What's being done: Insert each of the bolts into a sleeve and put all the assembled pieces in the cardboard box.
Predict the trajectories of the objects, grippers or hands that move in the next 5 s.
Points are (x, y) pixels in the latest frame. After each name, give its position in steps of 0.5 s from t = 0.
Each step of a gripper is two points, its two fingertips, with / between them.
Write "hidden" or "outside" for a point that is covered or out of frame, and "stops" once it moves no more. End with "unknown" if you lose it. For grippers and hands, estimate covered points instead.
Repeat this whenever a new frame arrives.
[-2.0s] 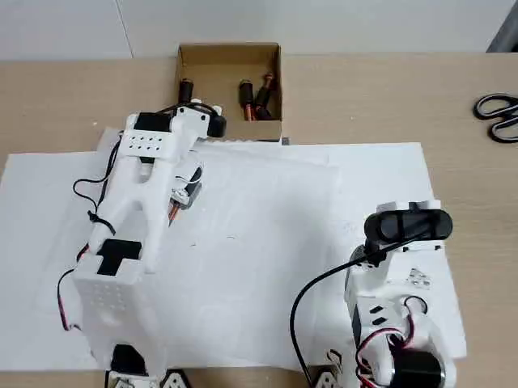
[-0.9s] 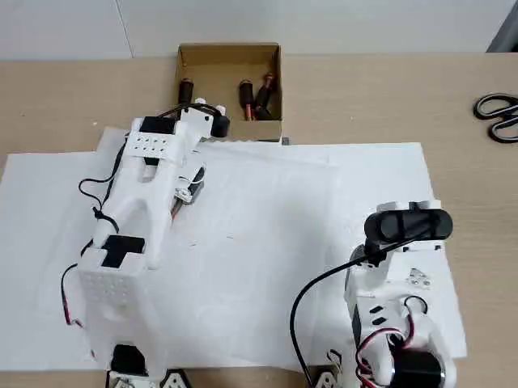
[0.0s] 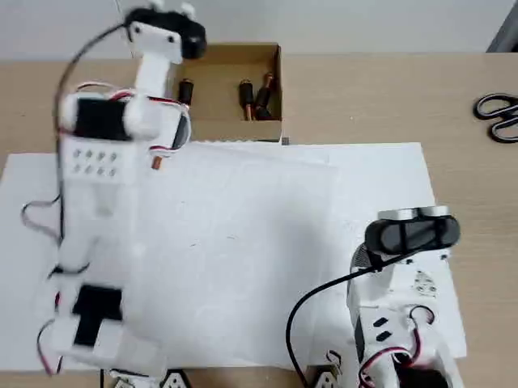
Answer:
copper bolt: (161, 145) (155, 130) (153, 166) (189, 193) (210, 204) (221, 208) (227, 213) (237, 225) (249, 228) (276, 217) (306, 208)
black sleeve: hidden hidden hidden hidden (250, 242) (247, 240) (247, 237) (246, 235) (250, 230) (277, 219) (306, 210)
left gripper: (157, 135)/(168, 138) (150, 126)/(162, 125) (146, 162)/(160, 158) (178, 188)/(192, 183) (198, 198)/(212, 193) (208, 202)/(223, 197) (213, 206)/(229, 206) (220, 215)/(240, 224) (219, 216)/(249, 228) (192, 210)/(221, 214) (164, 209)/(175, 209)
right gripper: (367, 242)/(383, 238) (331, 240)/(347, 233) (292, 238)/(307, 229) (261, 244)/(274, 231) (246, 249)/(259, 235) (243, 248)/(256, 233) (241, 244)/(254, 228) (240, 239)/(252, 221) (244, 233)/(255, 213) (270, 222)/(283, 207) (300, 200)/(317, 192)

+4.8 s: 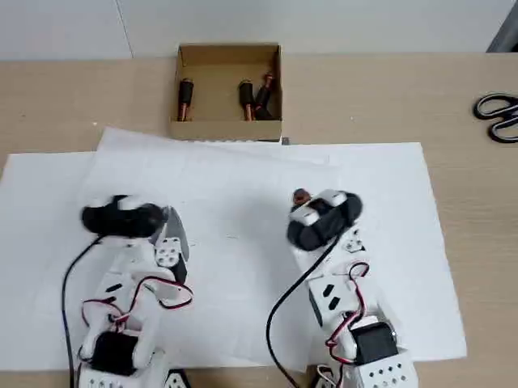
copper bolt: (306, 208) hidden hidden hidden hidden hidden hidden hidden (248, 92) stops
black sleeve: (306, 210) hidden hidden hidden hidden hidden hidden hidden (248, 93) stops
copper bolt with black sleeve: (247, 99) (247, 99) (247, 99) (247, 99) (247, 99) (241, 100) (230, 106) (219, 111) (208, 116) stops
left gripper: (162, 208)/(172, 207) (168, 211)/(179, 212) (168, 211)/(179, 212) (168, 211)/(179, 212) (168, 211)/(179, 212) (168, 211)/(179, 212) (170, 211)/(180, 212) stops
right gripper: (298, 213)/(315, 204) (304, 181)/(321, 175) (277, 126)/(293, 120) (252, 84)/(267, 79) (246, 94)/(261, 89) (245, 93)/(268, 85) (255, 88)/(278, 80) (266, 83)/(287, 76) (276, 78)/(297, 71) (305, 99)/(326, 93) (327, 205)/(345, 202)

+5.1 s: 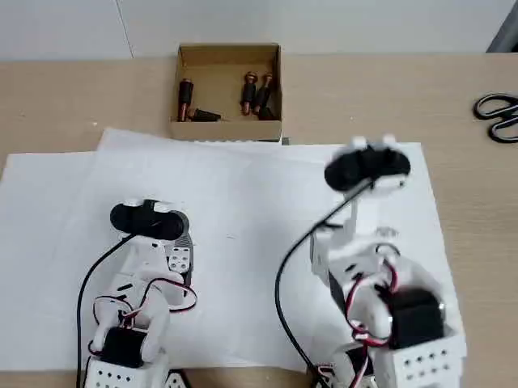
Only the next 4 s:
right gripper: (331, 228)/(349, 225) (326, 250)/(343, 248) (328, 262)/(344, 260) (336, 265)/(350, 264) stops

